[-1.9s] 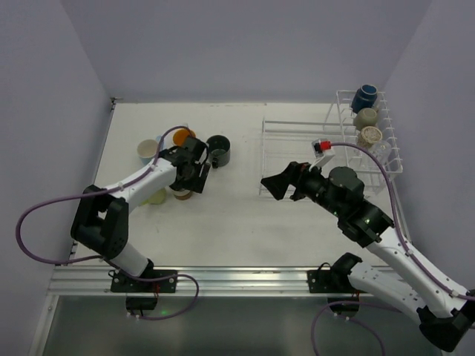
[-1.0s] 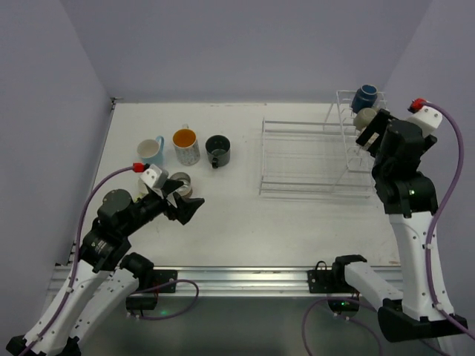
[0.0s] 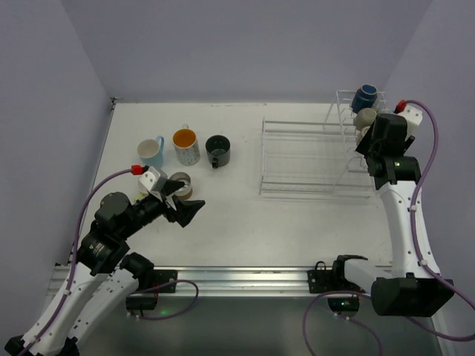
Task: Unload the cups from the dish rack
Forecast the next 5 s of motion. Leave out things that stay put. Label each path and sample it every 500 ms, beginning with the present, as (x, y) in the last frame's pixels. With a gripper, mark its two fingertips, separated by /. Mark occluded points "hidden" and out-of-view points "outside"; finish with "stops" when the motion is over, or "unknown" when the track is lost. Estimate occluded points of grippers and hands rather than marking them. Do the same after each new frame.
clear glass tumbler: hidden hidden (267, 175) hidden hidden hidden hidden (206, 190) stops
left gripper: (206, 202)/(185, 183) (211, 201)/(192, 183) (235, 197)/(229, 186) (234, 197)/(226, 189) (225, 195)/(213, 189) (219, 197)/(203, 191) (218, 200)/(201, 192) (225, 193)/(203, 184) (209, 182)/(182, 167) (209, 195)/(185, 179) (210, 198)/(186, 180)
right gripper: (357, 151)/(390, 156) (358, 152)/(382, 156) (266, 170)/(278, 180) (255, 177)/(273, 189) (262, 179)/(284, 196) (271, 181)/(297, 201) (278, 182)/(303, 204) (296, 166)/(313, 191) (343, 138)/(375, 144) (343, 131)/(388, 139) (348, 130)/(390, 139)

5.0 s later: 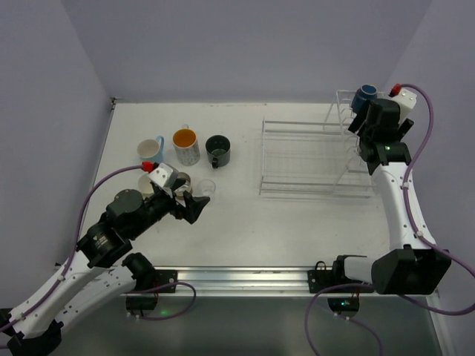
speckled beige cup: hidden hidden hidden hidden (312, 155) (261, 184) (250, 182) (218, 190) hidden (183, 220) (183, 220)
left gripper: (210, 198)/(186, 180) (211, 198)/(187, 180) (211, 197)/(187, 180) (220, 198)/(199, 180) (237, 198)/(221, 180) (256, 196)/(250, 186) (259, 194)/(252, 187) (226, 199)/(216, 183) (197, 228)/(178, 223) (197, 227)/(175, 223) (206, 203)/(182, 197)
right gripper: (349, 130)/(390, 139) (350, 140)/(390, 150) (351, 141)/(386, 146) (335, 144)/(362, 152) (305, 147)/(317, 164) (255, 180)/(267, 190) (245, 179)/(258, 189) (255, 181)/(271, 179) (275, 185)/(293, 181) (277, 189)/(296, 184) (290, 171)/(309, 171)

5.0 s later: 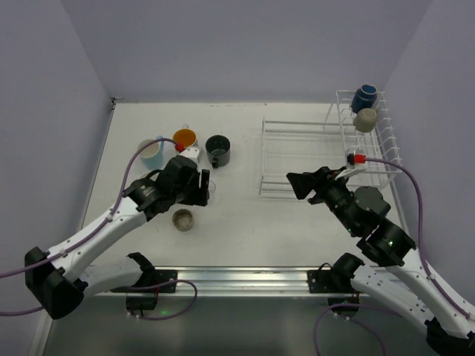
small grey-olive mug: (365, 119) hidden hidden hidden hidden hidden (300, 153) (265, 177) (246, 179) (223, 201) (225, 196)
left gripper: (206, 204)/(182, 199) (209, 190)/(185, 176) (211, 196)/(188, 178) (212, 199)/(190, 179) (212, 199)/(190, 179) (219, 197)/(198, 180) (244, 194)/(232, 181) (265, 195)/(254, 184) (254, 191)/(240, 179) (228, 215)/(218, 201) (235, 209)/(220, 199)
right gripper: (287, 174)/(306, 174) (334, 121)/(365, 124) (341, 110)/(386, 119) (341, 113)/(386, 121) (346, 114)/(381, 122) (341, 120)/(368, 129) (293, 147)/(305, 164) (262, 175)/(275, 185) (257, 184)/(273, 184) (273, 185)/(290, 182) (281, 188)/(299, 185)

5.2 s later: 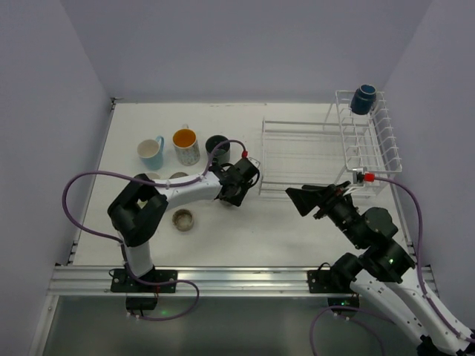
dark blue mug: (364, 99) (364, 99) (364, 99) (364, 99) (364, 99) (362, 98) (354, 101) (286, 155) (270, 182) (252, 185) (230, 189)
left gripper: (238, 206)/(221, 198) (252, 159)/(229, 155) (214, 189)/(187, 174) (215, 199)/(190, 182) (217, 201)/(193, 183) (219, 200)/(196, 183) (223, 199)/(201, 183) (253, 196)/(237, 181) (267, 193)/(257, 183) (253, 194)/(244, 181) (228, 206)/(218, 188)
right gripper: (286, 190)/(304, 186) (297, 168)/(317, 195) (336, 116)/(368, 123) (345, 94)/(391, 101) (343, 94)/(387, 100) (344, 94)/(380, 101) (341, 98)/(368, 107) (282, 147)/(294, 165) (269, 177)/(282, 190) (267, 180)/(281, 186) (269, 187)/(286, 184)

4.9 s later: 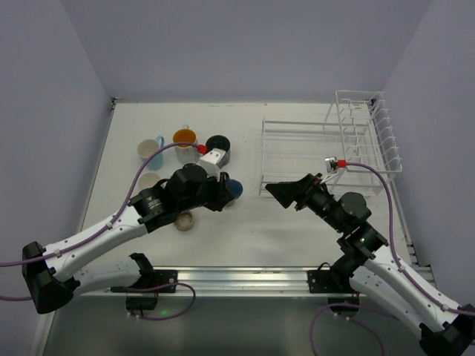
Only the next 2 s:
dark blue mug: (230, 189) hidden (207, 219) stops
left gripper: (233, 198)/(225, 176) (215, 228)/(198, 221) (221, 218)/(202, 211) (217, 172)/(192, 168) (157, 145)/(123, 139)
right gripper: (266, 185)/(283, 182) (277, 191)/(297, 189) (284, 190)/(305, 188) (315, 184)/(334, 181) (374, 182)/(393, 177)

